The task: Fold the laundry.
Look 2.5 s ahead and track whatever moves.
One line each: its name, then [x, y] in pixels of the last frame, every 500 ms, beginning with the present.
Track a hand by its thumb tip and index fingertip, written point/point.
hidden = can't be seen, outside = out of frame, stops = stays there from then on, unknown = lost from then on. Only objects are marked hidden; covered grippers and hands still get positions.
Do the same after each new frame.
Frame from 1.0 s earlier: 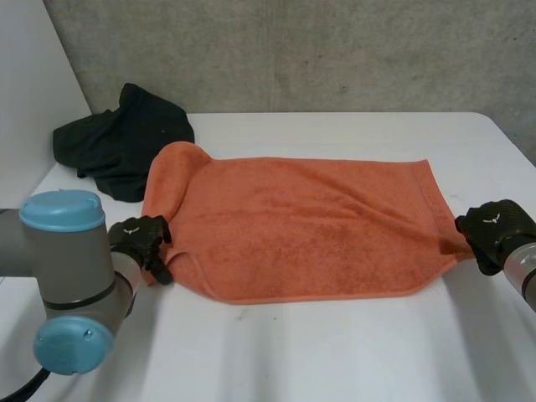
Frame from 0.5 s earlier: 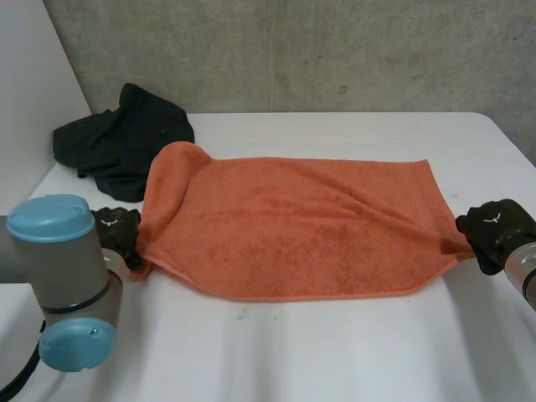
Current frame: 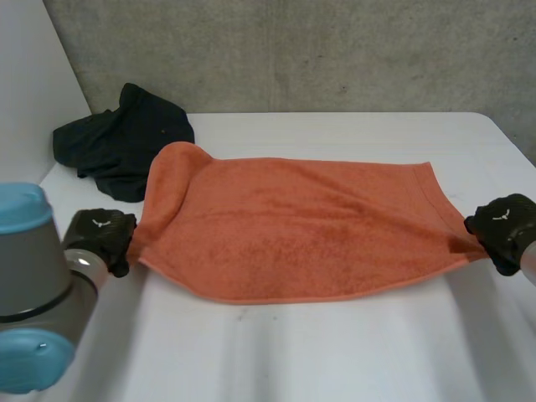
orange towel: [297, 227] [312, 231] [327, 234] [325, 233] [323, 235] [378, 241]
left black-gloved robot hand: [123, 271]/[131, 242] [143, 230]/[150, 209] [162, 189]/[170, 175] [174, 173]/[171, 124] [168, 235]/[174, 164] [164, 253]/[174, 180]
right black-gloved robot hand: [504, 271]/[475, 234] [494, 239]/[471, 209] [483, 208]/[468, 184] [490, 202]/[474, 147] [501, 253]/[485, 210] outside

